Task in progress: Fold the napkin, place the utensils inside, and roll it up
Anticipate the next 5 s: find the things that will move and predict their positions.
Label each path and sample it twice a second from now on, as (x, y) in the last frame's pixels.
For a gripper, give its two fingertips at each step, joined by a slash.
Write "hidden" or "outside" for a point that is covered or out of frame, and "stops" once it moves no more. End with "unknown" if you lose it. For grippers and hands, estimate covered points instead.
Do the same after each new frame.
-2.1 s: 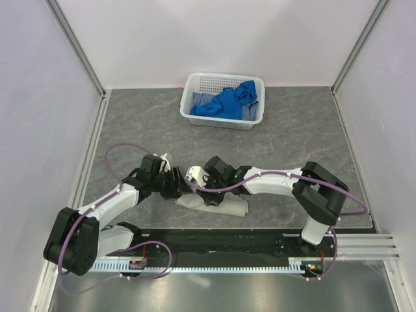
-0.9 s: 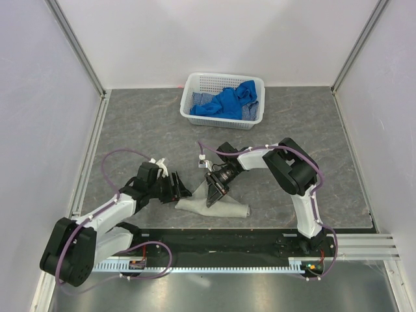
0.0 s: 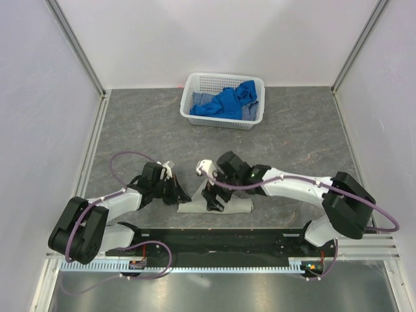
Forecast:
robot's left gripper: (190, 200)/(190, 200) (190, 200)/(190, 200) (185, 199)/(194, 195) (172, 191)/(185, 187) (179, 198)/(190, 195) (188, 196)/(188, 196) (188, 192)/(188, 192) (189, 193)/(190, 193) (178, 186)/(189, 183) (178, 196)/(187, 193) (186, 199)/(186, 199)
robot's right gripper: (208, 209)/(213, 193) (211, 214)/(216, 194) (213, 209)/(215, 202) (209, 210)/(211, 206) (210, 209)/(211, 209) (208, 205)/(213, 205) (206, 208)/(212, 191) (212, 209)/(216, 196) (208, 204)/(210, 201) (209, 209)/(211, 209) (209, 204)/(213, 204)

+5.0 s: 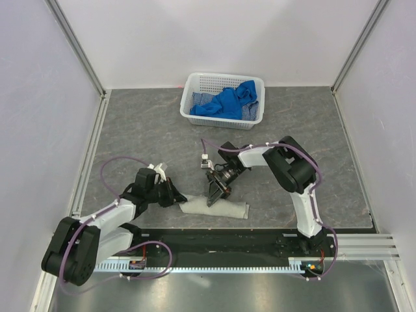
grey cloth napkin: (214, 207) (216, 201) hidden (218, 196) (218, 198) (218, 199) (218, 198) (218, 194) stops
robot's left gripper: (186, 200)/(186, 200) (189, 196)/(189, 196) (188, 196)/(190, 195) (176, 189)/(189, 185) (178, 191)/(189, 189) (187, 189)/(193, 188) (191, 191)/(191, 191) (190, 185)/(190, 185) (189, 186)/(189, 186) (181, 174)/(191, 171) (186, 183)/(194, 181)
robot's right gripper: (209, 205)/(212, 206) (206, 212)/(212, 193) (210, 209)/(214, 191) (211, 200)/(213, 196) (211, 201)/(212, 201) (212, 200)/(213, 201) (209, 196)/(215, 196) (207, 201)/(216, 184) (209, 197)/(213, 187) (208, 193)/(210, 191) (206, 194)/(208, 193)

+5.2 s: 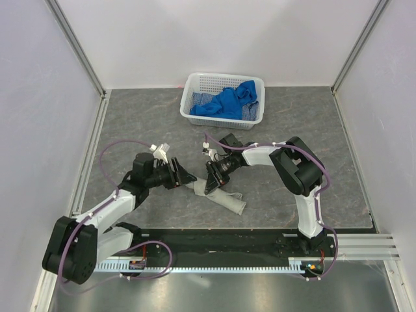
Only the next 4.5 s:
robot's left gripper: (189, 181)/(196, 178) (193, 179)/(197, 177) (194, 177)/(197, 176) (194, 177)/(198, 175) (194, 177)/(198, 176) (194, 177)/(197, 176) (193, 178)/(197, 176) (191, 175)/(198, 173) (151, 153)/(165, 147) (138, 152)/(155, 149)
robot's right gripper: (206, 194)/(208, 193) (203, 193)/(209, 192) (209, 184)/(217, 177) (205, 182)/(207, 180) (211, 191)/(212, 191) (212, 195)/(216, 192) (220, 200)/(224, 198) (222, 202)/(228, 199) (242, 170)/(254, 167) (276, 148)/(295, 149)

